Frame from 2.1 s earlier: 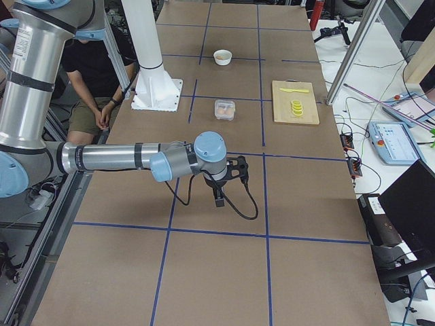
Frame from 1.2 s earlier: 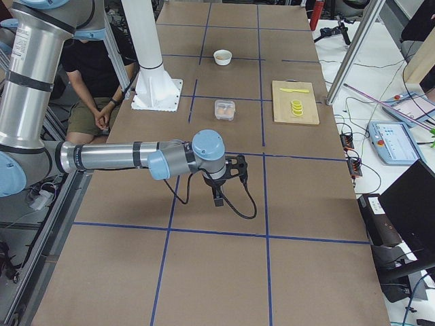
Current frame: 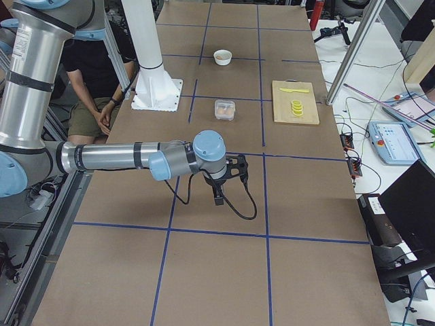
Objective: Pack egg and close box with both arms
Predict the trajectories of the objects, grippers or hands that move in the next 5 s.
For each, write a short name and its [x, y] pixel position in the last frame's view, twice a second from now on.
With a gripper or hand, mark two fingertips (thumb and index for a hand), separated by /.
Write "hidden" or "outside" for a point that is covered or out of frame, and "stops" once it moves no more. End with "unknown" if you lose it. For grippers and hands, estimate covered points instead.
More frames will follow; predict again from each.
robot's left gripper: outside/[243, 3] [246, 15]/[238, 19] [234, 39]/[225, 41] [229, 51]/[221, 52] [226, 55]/[218, 56] [224, 56]/[217, 57] [223, 57]/[216, 58] stops

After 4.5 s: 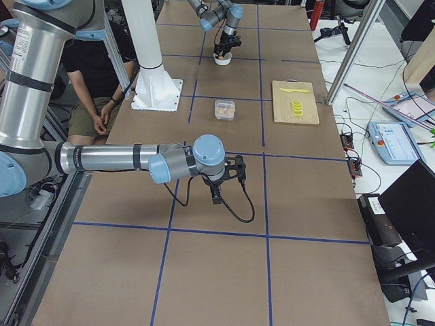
brown egg: [222, 58] [222, 56] [222, 55] [223, 70] [224, 84] [224, 93] [223, 99] [223, 102] [222, 104] stops
robot's left gripper: [221, 60]/[215, 61] [220, 59]/[215, 60] [221, 56]/[216, 56] [225, 60]/[220, 61] [224, 80]/[221, 82] [221, 98]/[220, 101] [221, 101]/[220, 104] [221, 99]/[219, 104] [223, 97]/[221, 103] [231, 82]/[229, 88] [239, 61]/[235, 67]
robot's right gripper: [215, 176]/[217, 198] [215, 176]/[217, 198] [215, 176]/[217, 198] [214, 176]/[217, 198] [215, 176]/[217, 198] [215, 176]/[217, 198] [215, 176]/[217, 198] [215, 175]/[217, 198] [215, 175]/[217, 198] [217, 172]/[219, 194] [229, 143]/[229, 161]

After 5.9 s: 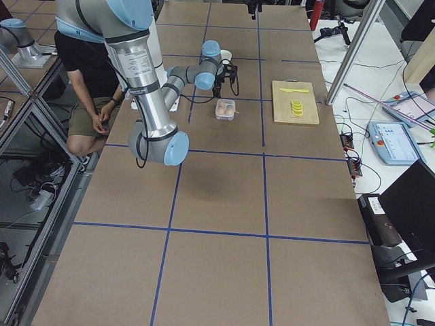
human hand on the left: [103, 127]/[107, 132] [104, 128]/[107, 132] [104, 127]/[107, 132] [104, 127]/[107, 132] [104, 127]/[107, 132] [103, 126]/[106, 132] [104, 127]/[106, 134] [105, 128]/[106, 137] [105, 127]/[102, 139] stops
robot's left gripper: [259, 14]/[253, 21] [257, 5]/[251, 13] outside outside outside stops
robot's right gripper: [222, 85]/[219, 98] [226, 66]/[221, 80] [241, 71]/[235, 87] [245, 115]/[243, 134] [231, 170]/[233, 192] [223, 183]/[227, 205] [222, 183]/[225, 205] [223, 183]/[225, 205] [222, 182]/[225, 204] stops

